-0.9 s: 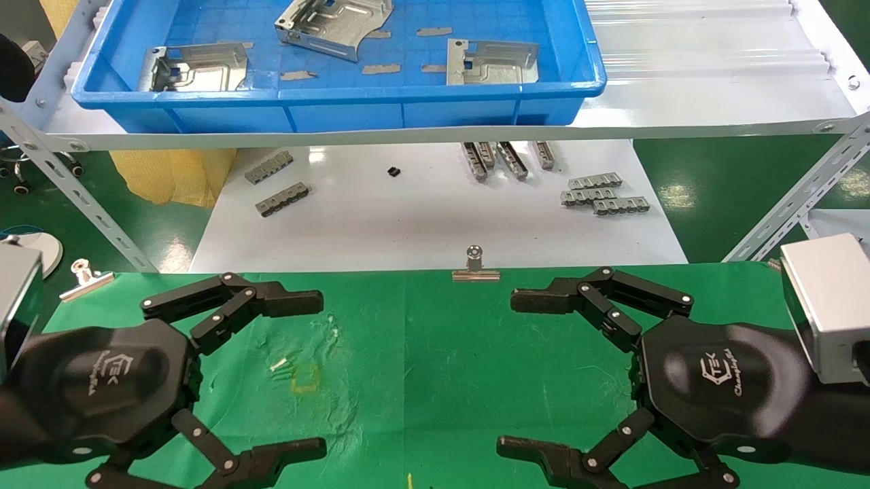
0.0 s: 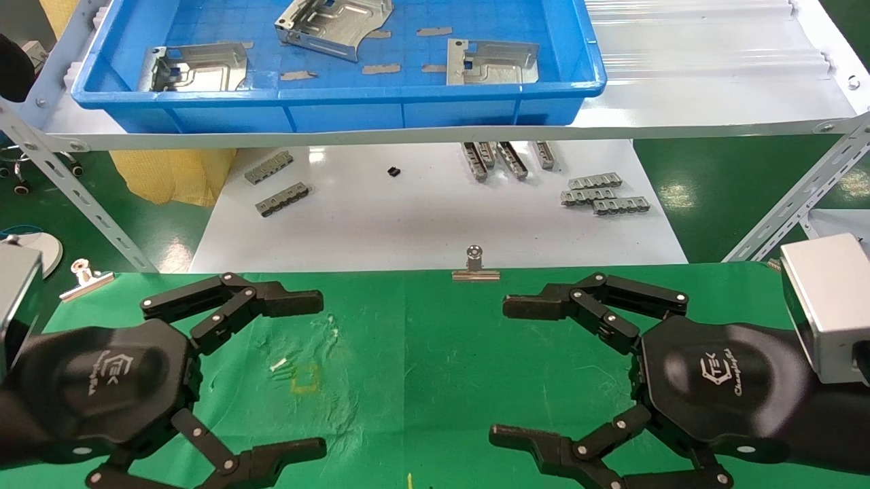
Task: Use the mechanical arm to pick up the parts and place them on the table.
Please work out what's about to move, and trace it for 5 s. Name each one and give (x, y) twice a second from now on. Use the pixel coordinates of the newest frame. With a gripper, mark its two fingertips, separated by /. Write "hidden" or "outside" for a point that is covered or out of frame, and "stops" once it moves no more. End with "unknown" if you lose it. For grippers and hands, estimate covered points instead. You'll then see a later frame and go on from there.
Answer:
stamped metal plate with curved notch: (336, 20) (336, 20) (336, 20) (336, 20) (336, 20) (340, 23) (348, 26) (344, 21) (337, 0) (335, 48) (298, 289)
robot's left gripper: (322, 429)/(318, 308) (321, 418)/(317, 299) (336, 157)/(301, 87) outside (347, 3)/outside (349, 26)/(305, 1) (339, 19)/(314, 6) outside outside (312, 4)/outside (298, 245)/(297, 234)
robot's right gripper: (502, 441)/(506, 309) (489, 413)/(493, 328) (482, 381)/(484, 354) (482, 371)/(482, 364) (482, 371)/(482, 364) (482, 380)/(484, 355) (488, 410)/(492, 330) (502, 440)/(505, 310) (508, 451)/(511, 304) stops

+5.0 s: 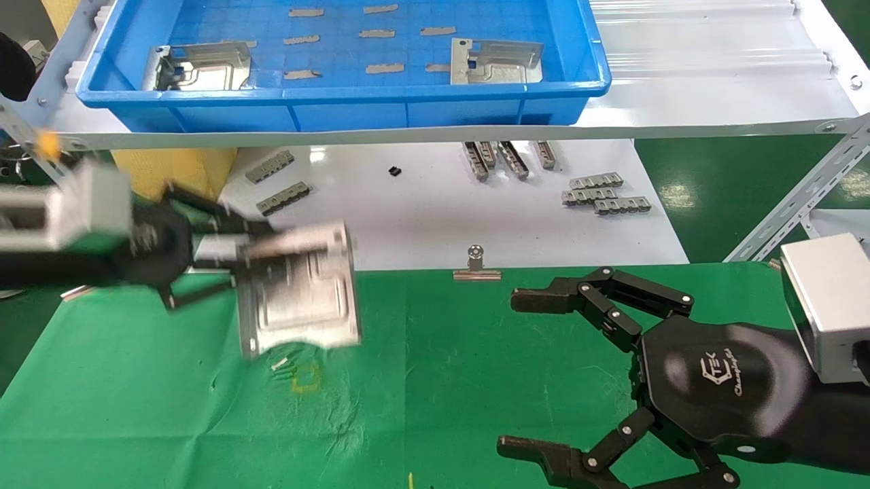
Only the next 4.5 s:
stamped metal plate with curved notch: (298, 289) (306, 403) (310, 374) stops
robot's left gripper: (298, 245)/(297, 234) (311, 355)/(312, 345) (310, 348)/(311, 334) (307, 342)/(305, 309) (303, 342)/(298, 286) (315, 338)/(305, 272) (323, 335)/(309, 263) (324, 354)/(312, 268) (322, 418)/(317, 303) (320, 446)/(319, 317)

